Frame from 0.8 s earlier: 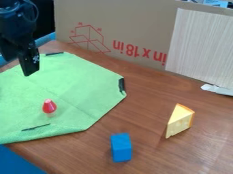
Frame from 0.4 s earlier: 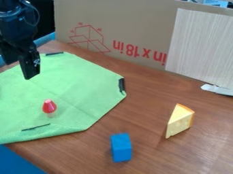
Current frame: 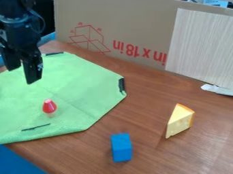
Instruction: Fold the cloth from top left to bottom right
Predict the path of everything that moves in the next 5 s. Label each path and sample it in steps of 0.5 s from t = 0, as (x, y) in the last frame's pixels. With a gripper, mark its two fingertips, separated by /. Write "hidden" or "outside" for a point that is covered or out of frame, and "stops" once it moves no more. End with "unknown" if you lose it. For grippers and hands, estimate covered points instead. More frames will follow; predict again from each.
green cloth: (52, 96) (52, 96) (52, 96) (52, 96) (52, 96) (52, 96) (52, 96) (52, 95) (52, 93) (51, 91) (51, 95)
black robot gripper: (34, 81)/(14, 68) (34, 61)/(19, 52) (18, 57)/(7, 49) (35, 56)/(25, 48) (49, 53)/(39, 46) (56, 51)/(46, 43) (58, 54)/(48, 45) (58, 56)/(49, 48) (56, 56)/(51, 52) (52, 53)/(48, 52) (50, 66)/(46, 64)

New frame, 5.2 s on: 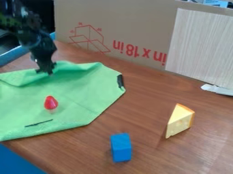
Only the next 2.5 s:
green cloth: (51, 98) (51, 100) (52, 103) (52, 105) (51, 108) (51, 108)
black robot gripper: (50, 73)/(46, 71) (39, 82)/(37, 78) (28, 91)/(29, 86) (18, 101)/(21, 95) (10, 108)/(14, 101) (15, 105)/(20, 101)

